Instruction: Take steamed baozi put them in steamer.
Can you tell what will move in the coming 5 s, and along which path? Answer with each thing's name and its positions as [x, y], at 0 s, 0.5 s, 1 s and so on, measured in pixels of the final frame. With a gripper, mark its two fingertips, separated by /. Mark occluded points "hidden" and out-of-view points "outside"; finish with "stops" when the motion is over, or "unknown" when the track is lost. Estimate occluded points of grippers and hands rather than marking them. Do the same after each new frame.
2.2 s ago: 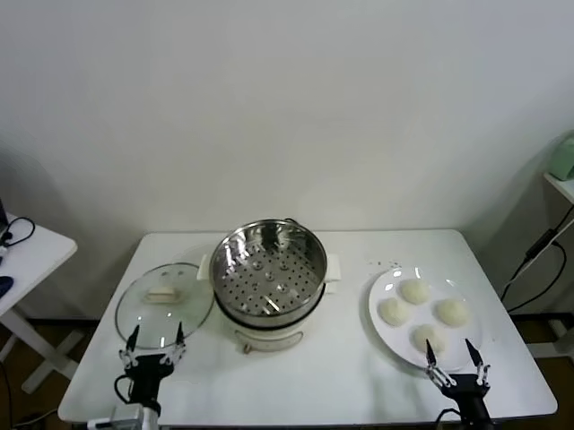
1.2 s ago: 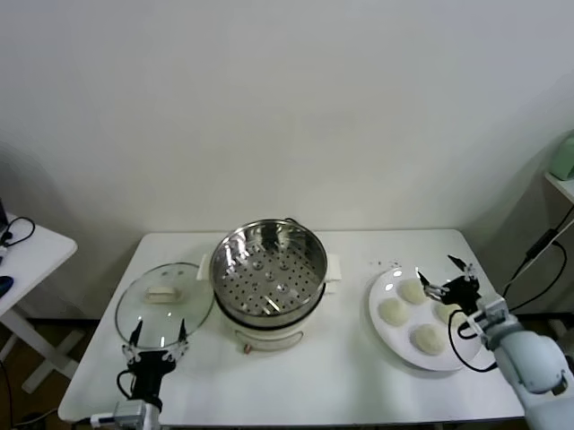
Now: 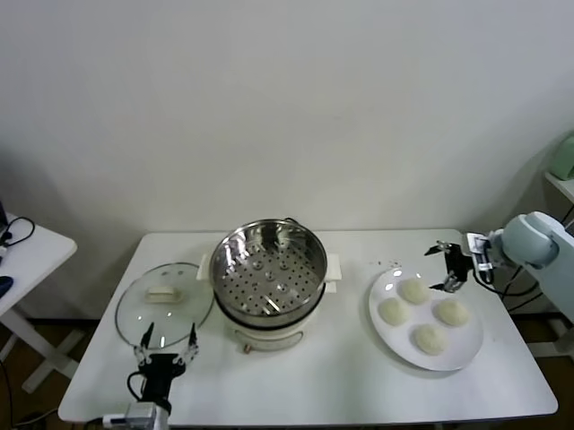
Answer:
white baozi: [413, 290] [413, 290] [413, 290] [414, 290] [414, 289] [414, 289] [399, 278] [362, 252] [324, 225] [294, 218] [275, 239]
robot's left gripper: [150, 330]/[190, 329] [143, 330]/[183, 329] [138, 331]/[178, 330] [135, 332]/[175, 331] [136, 332]/[175, 331] [135, 333]/[174, 332] [133, 332]/[172, 331] [132, 330]/[171, 330] [133, 330]/[172, 329] [130, 329]/[170, 328] [127, 332]/[167, 330]
robot's right gripper: [426, 261]/[431, 294] [420, 272]/[429, 302] [415, 274]/[424, 303] [413, 277]/[422, 306] [413, 277]/[421, 305] [413, 282]/[419, 304] [416, 274]/[423, 293] [391, 224]/[402, 244] [316, 199]/[335, 215] [269, 217]/[291, 225] [259, 242]/[281, 246]

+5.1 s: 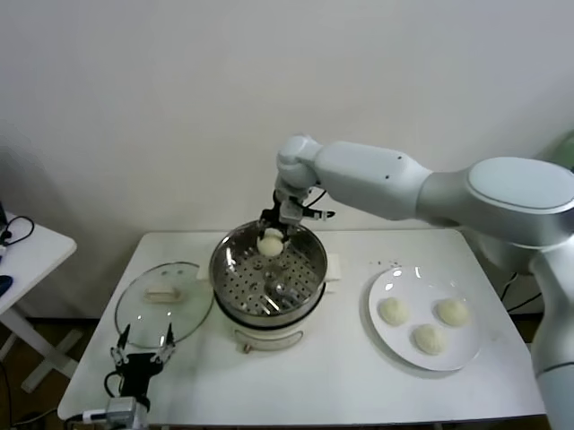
white baozi: [394, 311] [394, 311] [394, 311] [394, 311] [394, 311] [394, 311] [394, 311] [394, 311] [394, 311] [393, 308] [399, 297]
robot's right gripper: [259, 244]/[281, 248] [257, 248]/[278, 252] [252, 242]/[284, 249] [289, 221]/[319, 239] [358, 232]/[377, 260] [389, 265]/[400, 295] [395, 287]/[404, 318] [394, 294]/[403, 325] [390, 298]/[400, 329] [393, 300]/[400, 323] [394, 283]/[404, 306]

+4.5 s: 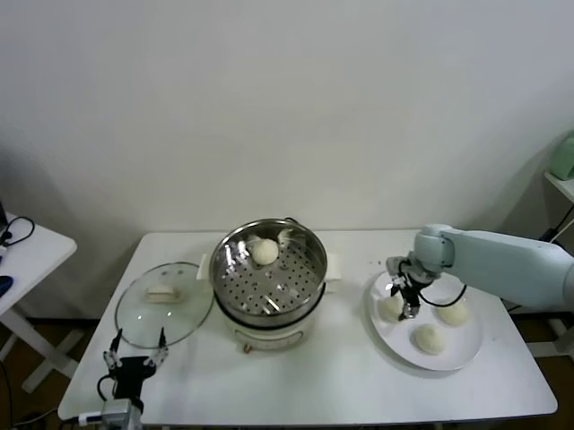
white baozi: [393, 308] [399, 297] [372, 253] [302, 232] [256, 253] [245, 264] [241, 270] [239, 274] stops
robot's left gripper: [119, 336]/[159, 334] [120, 334]/[160, 332] [126, 333]/[165, 332] [132, 330]/[171, 330] [126, 332]/[166, 332] [127, 333]/[166, 333] [127, 333]/[166, 333] [126, 333]/[166, 333] [126, 332]/[166, 332] [126, 334]/[166, 334] [121, 340]/[161, 339]
robot's right gripper: [393, 300]/[400, 323] [394, 283]/[404, 306] [365, 235]/[375, 260] [286, 220]/[295, 247] [248, 249]/[254, 274] [242, 264]/[247, 287] [240, 262]/[244, 285] [245, 251]/[251, 283] [309, 233]/[322, 266] [400, 263]/[416, 298] [427, 298]/[442, 332]

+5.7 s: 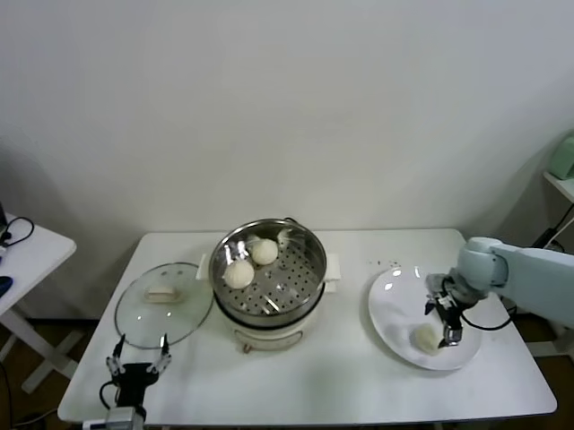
white baozi: [430, 339] [430, 339] [430, 337] [428, 323] [390, 264] [324, 260] [285, 280] [271, 294] stops
robot's right gripper: [427, 319]/[439, 353] [426, 322]/[438, 356] [425, 326]/[435, 353] [422, 310]/[434, 336] [381, 247]/[400, 271] [303, 252]/[330, 269] [267, 281]/[294, 286] [256, 295]/[282, 298] [249, 287]/[285, 294] [328, 244]/[362, 264] [417, 258]/[439, 289]

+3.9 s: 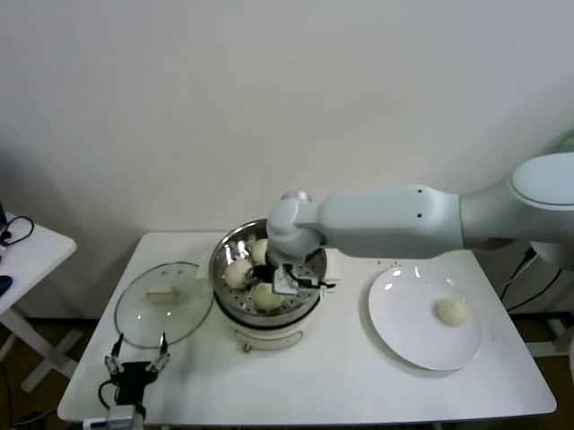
white baozi: [452, 312] [452, 312] [452, 312] [452, 312] [452, 312] [452, 311] [447, 302] [426, 269] [395, 239] [327, 233] [294, 251]
robot's right gripper: [248, 291]/[283, 297] [306, 249]/[341, 266] [406, 252]/[430, 283] [440, 280]/[458, 311] [446, 295]/[461, 325] [447, 299]/[460, 327] [450, 298]/[461, 322] [442, 269]/[453, 293] [386, 228]/[396, 253] [317, 222]/[326, 248] [290, 247]/[297, 272]

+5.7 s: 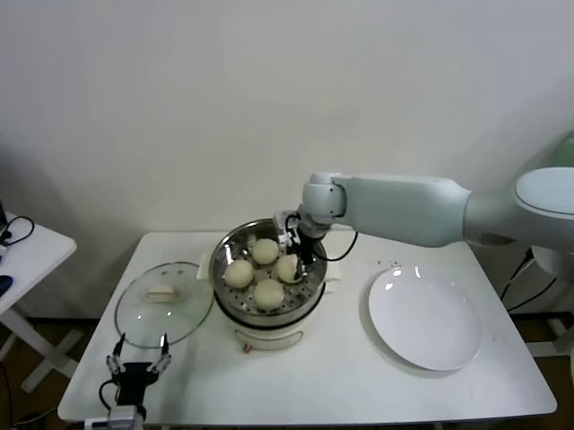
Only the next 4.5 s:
robot's left gripper: [122, 340]/[162, 340] [124, 338]/[163, 338] [120, 335]/[161, 335] [124, 332]/[164, 332] [131, 332]/[170, 334] [134, 333]/[172, 335] [120, 322]/[160, 326] [123, 307]/[151, 322] [140, 302]/[153, 321] [149, 294]/[158, 315]
robot's right gripper: [288, 258]/[296, 283] [296, 245]/[306, 276] [312, 194]/[312, 228] [343, 150]/[327, 182] [402, 154]/[372, 177] [443, 218]/[407, 230] [460, 288]/[423, 292] [460, 318]/[423, 318] [460, 332]/[424, 330] [463, 336]/[426, 333]

